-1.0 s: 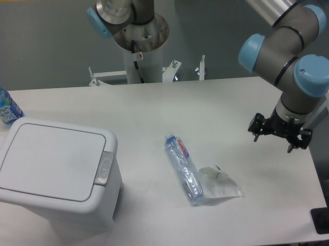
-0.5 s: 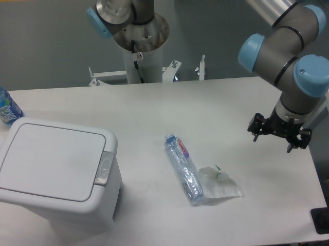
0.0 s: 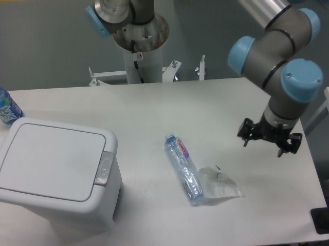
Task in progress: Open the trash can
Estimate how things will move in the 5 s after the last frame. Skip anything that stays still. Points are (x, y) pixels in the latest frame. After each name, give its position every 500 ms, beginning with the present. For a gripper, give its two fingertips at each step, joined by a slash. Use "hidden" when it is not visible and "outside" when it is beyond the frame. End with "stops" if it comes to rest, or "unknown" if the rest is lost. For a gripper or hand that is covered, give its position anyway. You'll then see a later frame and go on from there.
white trash can lid: (51, 161) (51, 161) (51, 161) (51, 161) (51, 161) (51, 161) (51, 161) (37, 153) (15, 141) (8, 137) (8, 137)
gripper: (281, 154)/(250, 143) (261, 160)/(228, 155) (247, 177)/(211, 179) (207, 189)/(167, 190) (174, 181)/(133, 178) (154, 179)/(113, 175) (153, 179)/(112, 175) (149, 179)/(109, 175) (148, 180)/(109, 175) (149, 179)/(108, 174) (183, 176)/(144, 176)

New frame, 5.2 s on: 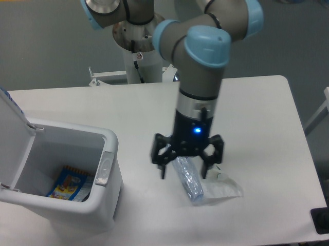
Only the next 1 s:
gripper: (200, 177)/(162, 177) (257, 164)/(223, 167) (275, 157)/(241, 154)

